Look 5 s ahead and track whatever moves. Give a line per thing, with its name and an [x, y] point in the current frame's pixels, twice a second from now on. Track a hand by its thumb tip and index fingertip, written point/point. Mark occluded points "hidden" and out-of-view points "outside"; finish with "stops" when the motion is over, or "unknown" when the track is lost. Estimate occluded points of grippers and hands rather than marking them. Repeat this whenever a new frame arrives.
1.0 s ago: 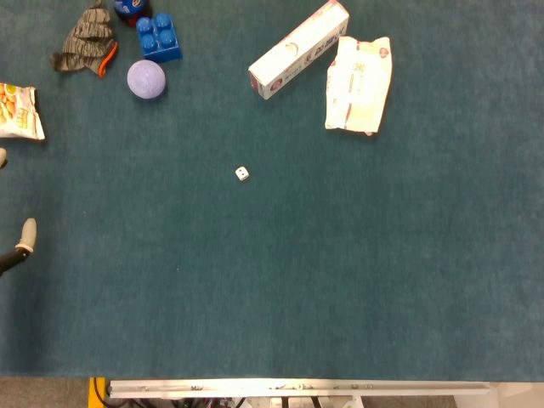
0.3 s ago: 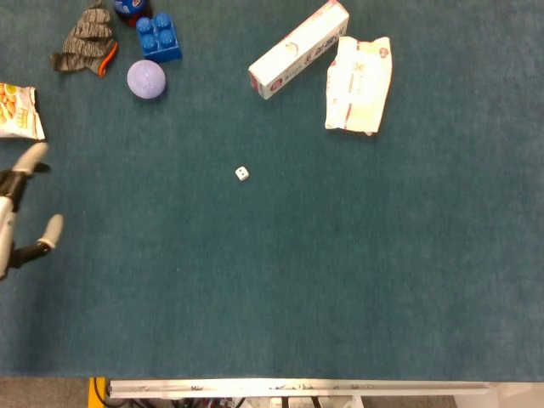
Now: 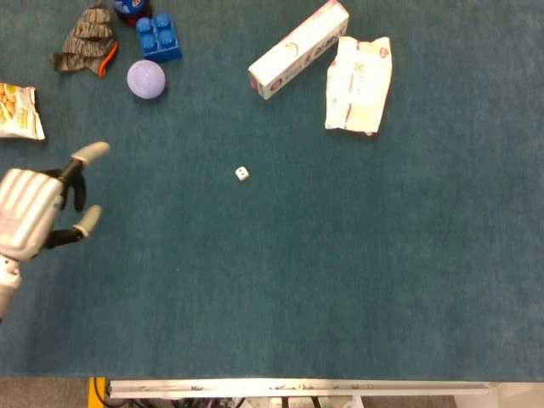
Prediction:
small white die: [242, 173] [242, 173] [242, 173] [242, 173] [242, 173] [249, 172] [253, 169] [253, 167] [254, 167] [258, 164] [263, 161]
left robot hand: [97, 207]/[107, 146] [149, 196]/[182, 173] [179, 193]/[208, 174] [197, 196]/[224, 178] [204, 192]/[229, 176] [216, 191]/[243, 174] [220, 188]/[247, 171] [219, 190]/[244, 174] [225, 192]/[249, 177] [228, 184]/[253, 168] [220, 174]/[241, 143]

